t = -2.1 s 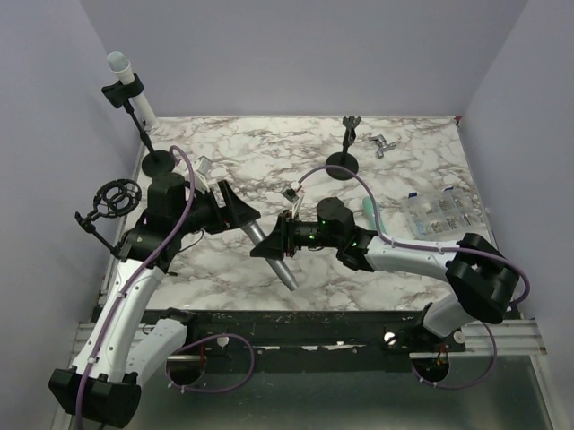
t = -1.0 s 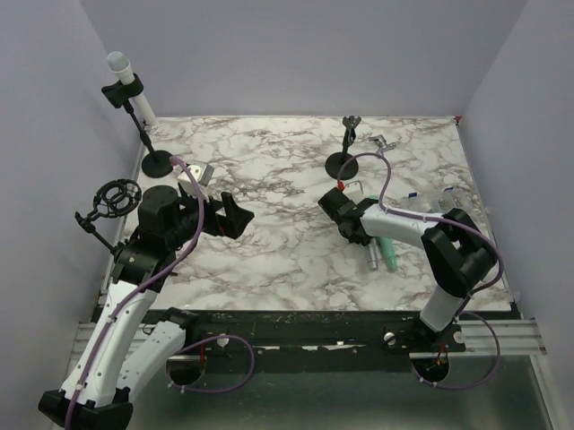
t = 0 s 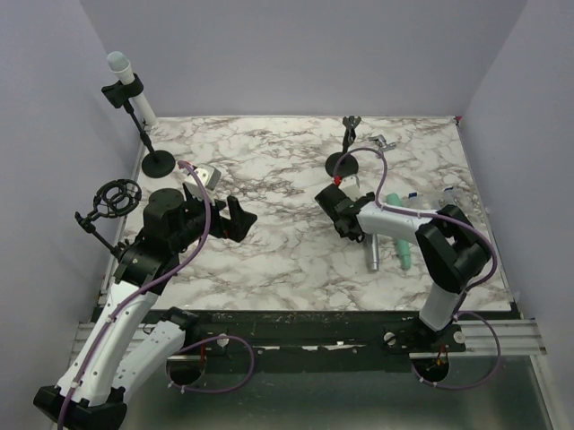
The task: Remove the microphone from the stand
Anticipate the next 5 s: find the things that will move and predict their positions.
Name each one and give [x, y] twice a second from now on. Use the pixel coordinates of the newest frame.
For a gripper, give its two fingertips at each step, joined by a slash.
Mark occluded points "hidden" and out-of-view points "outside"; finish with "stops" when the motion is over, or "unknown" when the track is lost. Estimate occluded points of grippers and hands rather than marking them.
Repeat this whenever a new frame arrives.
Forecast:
silver microphone: [370, 234] [366, 234] [360, 234] stops
black tripod stand with ring shock mount: [120, 229] [120, 229] [120, 229] [120, 229] [120, 229] [120, 229] [120, 229] [120, 229] [121, 229] [123, 228] [155, 216]
robot's left gripper: [227, 203]/[256, 215] [228, 204]/[257, 217] [199, 209]/[233, 216] [113, 209]/[158, 197] [67, 229]/[100, 194] [74, 244]/[87, 202] [85, 238]/[89, 196] [91, 239]/[85, 198] [98, 238]/[87, 206] [97, 228]/[91, 209] [112, 217]/[109, 198]
robot's right gripper: [355, 227]/[379, 221] [333, 219]/[364, 214] [319, 220]/[347, 213] [314, 222]/[341, 213] stops

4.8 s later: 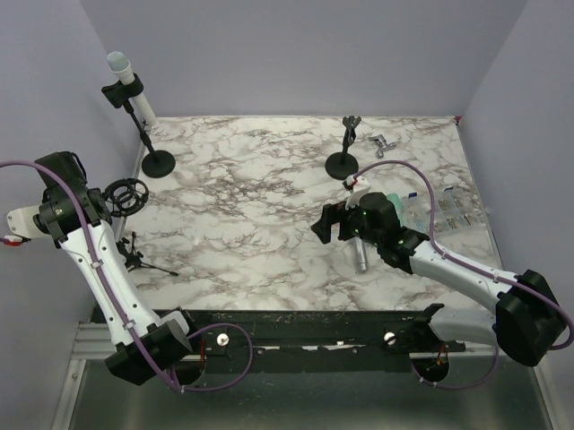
black tripod stand with ring shock mount: [125, 227] [189, 204] [251, 185] [261, 180] [258, 177] [253, 176] [251, 176] [251, 176] [251, 176] [250, 175] [246, 173]
robot's left gripper: [102, 224]/[96, 205] [148, 195]/[151, 177] [237, 161]/[250, 151] [258, 153]/[272, 149] [252, 150]/[279, 146] [223, 145]/[252, 141] [212, 146]/[243, 146] stops
robot's right gripper: [313, 226]/[338, 217] [313, 226]/[338, 217] [314, 226]/[339, 217] [313, 222]/[337, 215] [299, 214]/[320, 216] [277, 201]/[295, 208] [258, 181]/[265, 196] [252, 174]/[252, 186] [251, 177]/[251, 182] [250, 177]/[251, 181] [244, 173]/[249, 174]

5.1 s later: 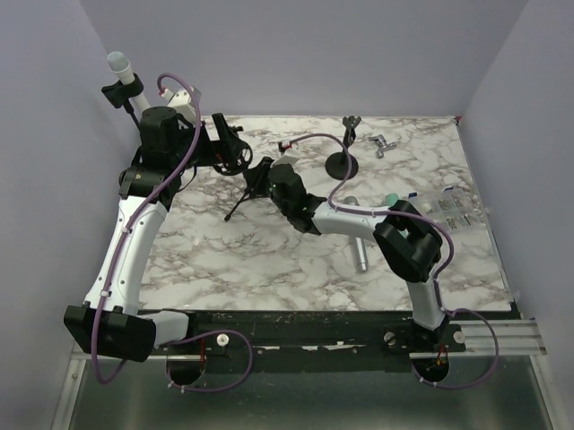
robot's right gripper: [246, 173]/[251, 174] [250, 177]/[257, 176] [250, 176]/[261, 181] [244, 180]/[251, 187] [246, 176]/[250, 181] [248, 174]/[251, 177] [251, 174]/[257, 174] [252, 176]/[259, 174] [252, 187]/[276, 184] [257, 189]/[278, 189] [255, 177]/[268, 180]

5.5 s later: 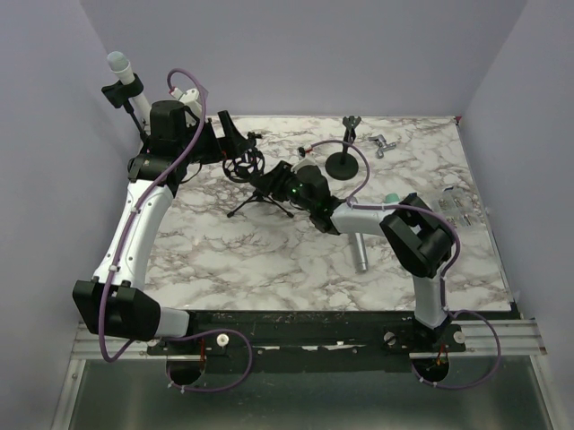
robot's left gripper: [220, 148]/[248, 143] [219, 148]/[247, 144] [213, 146]/[242, 141] [206, 145]/[235, 140] stops
robot's right gripper: [252, 181]/[260, 184] [254, 178]/[256, 180] [252, 174]/[254, 175] [257, 173]/[261, 173] [257, 190]/[275, 188] [275, 156]/[297, 158] [257, 112]/[284, 110] [249, 125]/[274, 122] stops

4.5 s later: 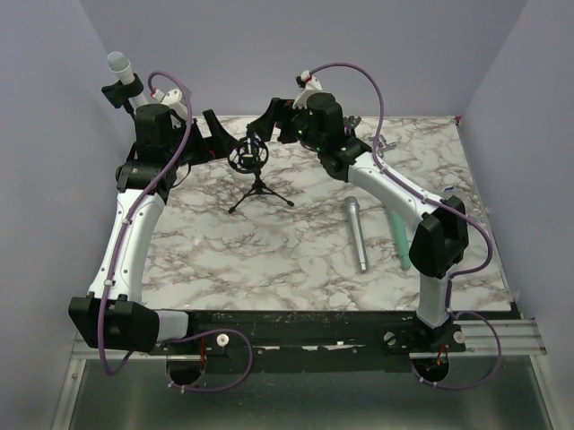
robot's right gripper: [253, 129]/[277, 127] [249, 126]/[274, 124] [262, 141]/[285, 141] [279, 149]/[298, 157] [264, 183]/[271, 196] [260, 168]/[262, 182] [256, 169]/[257, 178] [256, 172]/[256, 172] [257, 170]/[258, 172] [252, 167]/[255, 167] [247, 172]/[263, 171]

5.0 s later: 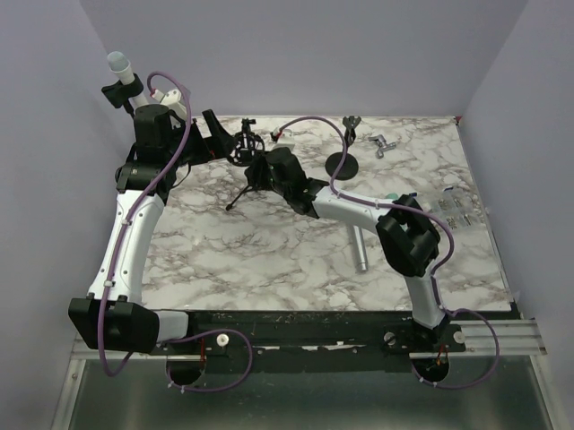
black tripod stand with ring shock mount: [251, 164] [247, 172] [250, 168] [255, 162] [255, 162] [262, 153] [286, 149] [303, 145] stops
robot's left gripper: [207, 146]/[235, 140] [206, 145]/[234, 139] [205, 145]/[234, 139] [205, 145]/[234, 139] [206, 145]/[235, 139] [206, 145]/[235, 139] [207, 146]/[236, 140] [207, 146]/[236, 140] [207, 146]/[236, 140] [207, 155]/[237, 151] [136, 140]/[170, 130]
robot's right gripper: [247, 171]/[262, 171] [258, 173]/[279, 174] [263, 172]/[287, 170] [265, 202]/[285, 193] [269, 196]/[282, 189] [280, 194]/[281, 193] [300, 190]/[300, 189] [306, 183]/[311, 182] [295, 182]/[319, 176] [320, 214]/[346, 207] [321, 215]/[346, 208]

